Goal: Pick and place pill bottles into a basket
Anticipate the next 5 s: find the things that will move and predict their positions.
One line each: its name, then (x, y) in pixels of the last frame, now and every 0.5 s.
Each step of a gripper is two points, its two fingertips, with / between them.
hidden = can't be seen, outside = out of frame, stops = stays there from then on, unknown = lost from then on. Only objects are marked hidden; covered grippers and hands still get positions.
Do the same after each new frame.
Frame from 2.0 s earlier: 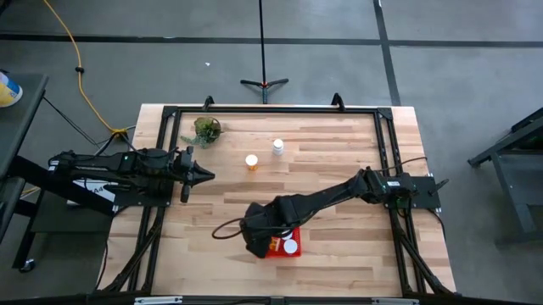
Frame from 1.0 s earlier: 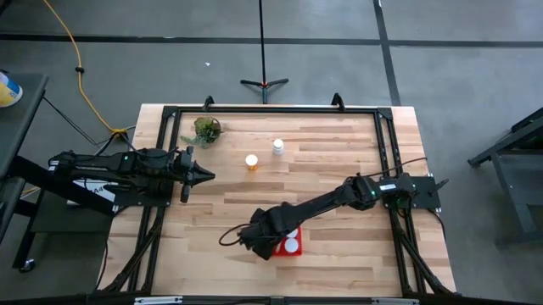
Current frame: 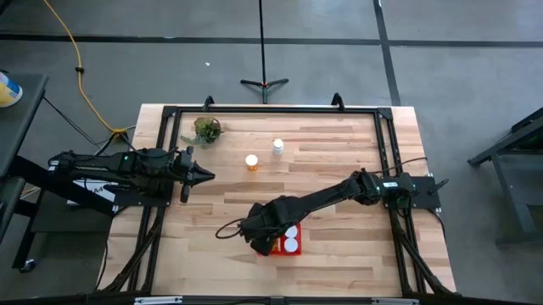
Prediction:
robot's right gripper: (267, 233)/(275, 220) (255, 194)/(265, 180) (240, 169)/(250, 156) (247, 162)/(258, 149) (249, 167)/(262, 155) (245, 163)/(258, 152) (244, 163)/(258, 150) (243, 168)/(257, 156) (243, 168)/(256, 156) (245, 167)/(255, 157) (246, 171)/(253, 164)

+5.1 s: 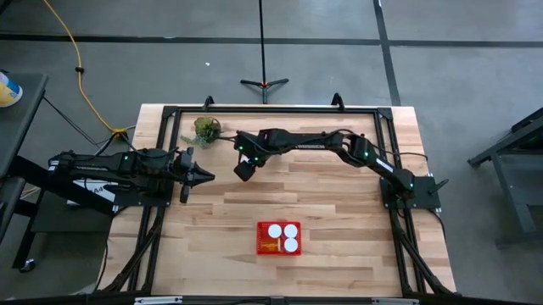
orange pill bottle with white cap: (250, 164) (249, 165) (248, 167) hidden hidden hidden hidden hidden hidden (232, 180) (223, 180)
robot's right gripper: (245, 170)/(252, 164) (242, 171)/(248, 165) (243, 178)/(250, 172) (246, 180)/(256, 171) (240, 179)/(250, 169) (234, 172)/(244, 163) (235, 174)/(245, 165) (236, 172)/(244, 165) (237, 172)/(242, 166) (237, 175)/(242, 169) (235, 176)/(239, 173)

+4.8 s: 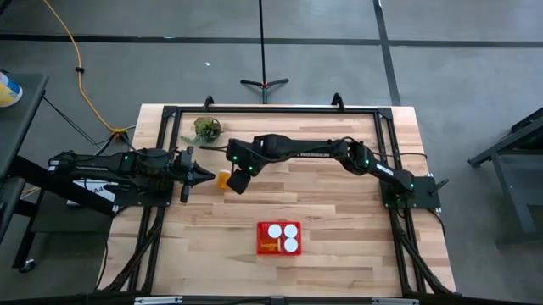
robot's left gripper: (214, 175)/(214, 178) (216, 174)/(216, 177) (217, 165)/(217, 168) (217, 163)/(217, 166) (216, 163)/(217, 166) (216, 163)/(217, 166) (221, 165)/(222, 168) (222, 173)/(223, 176) (222, 174)/(223, 176) (218, 169)/(227, 175) (222, 181)/(233, 186)
robot's right gripper: (238, 178)/(242, 173) (220, 178)/(224, 172) (228, 180)/(238, 169) (236, 170)/(244, 158) (246, 156)/(252, 146) (264, 145)/(272, 135) (263, 147)/(271, 136) (253, 152)/(261, 140) (251, 152)/(259, 140) stops

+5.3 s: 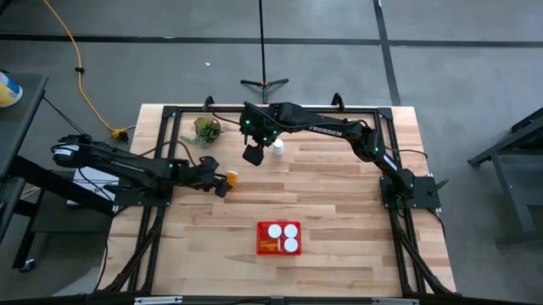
orange pill bottle with white cap: (231, 180) (231, 180) (231, 180) (233, 180) (239, 180) (246, 180) (255, 179) (260, 173) (261, 180) stops
robot's left gripper: (221, 182)/(233, 188) (221, 178)/(234, 184) (223, 179)/(235, 184) (225, 183)/(237, 188) (229, 186)/(236, 189) (242, 185)/(246, 190) (250, 182)/(253, 188) (258, 177)/(260, 183) (261, 183)/(260, 190) stops
robot's right gripper: (249, 154)/(255, 141) (249, 154)/(255, 142) (249, 155)/(255, 142) (248, 155)/(254, 142) (249, 155)/(255, 143) (252, 158)/(258, 146) (257, 170)/(260, 158) (247, 167)/(248, 157) (236, 153)/(236, 144) (250, 158)/(252, 147) (265, 172)/(267, 161)

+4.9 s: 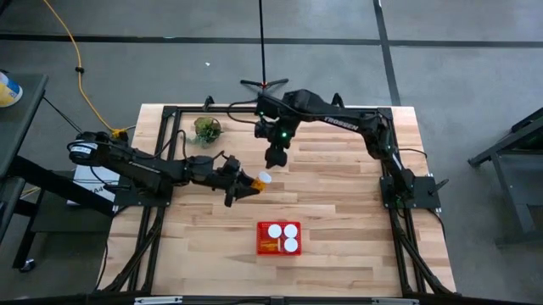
robot's left gripper: (260, 185)/(260, 193) (260, 186)/(259, 193) (260, 184)/(260, 192) (260, 184)/(260, 192) (260, 184)/(260, 192) (261, 184)/(260, 192) (260, 184)/(260, 192) (261, 184)/(260, 193) (258, 177)/(256, 188) (255, 179)/(252, 190) (251, 173)/(248, 184)
robot's right gripper: (267, 168)/(269, 157) (264, 178)/(265, 167) (264, 179)/(266, 165) (263, 185)/(265, 171) (259, 187)/(259, 174) (259, 187)/(259, 177) (259, 186)/(259, 178) (260, 186)/(259, 178) (259, 186)/(259, 178) (259, 186)/(258, 178) (264, 187)/(264, 179)

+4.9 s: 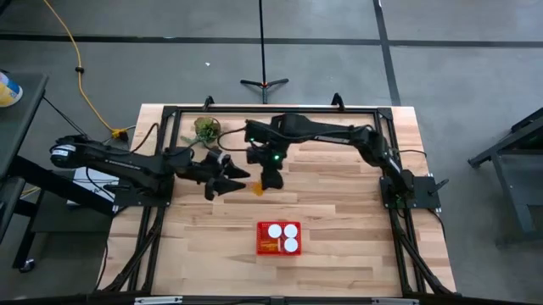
orange pill bottle with white cap: (260, 186) (262, 191) (265, 205) hidden hidden hidden hidden hidden (260, 225) stops
robot's left gripper: (251, 175)/(247, 186) (237, 150)/(245, 160) (233, 151)/(240, 158) (232, 149)/(239, 155) (234, 151)/(239, 157) (234, 153)/(239, 158) (234, 152)/(239, 158) (234, 153)/(239, 158) (234, 155)/(239, 160) (234, 155)/(239, 160) (235, 160)/(239, 164)
robot's right gripper: (263, 188)/(263, 180) (265, 194)/(265, 186) (269, 208)/(269, 198) (268, 228)/(269, 219) (260, 235)/(263, 226) (262, 233)/(265, 224) (269, 233)/(272, 224) (270, 229)/(274, 220) (264, 230)/(269, 217) (261, 227)/(266, 214) (261, 188)/(266, 176)

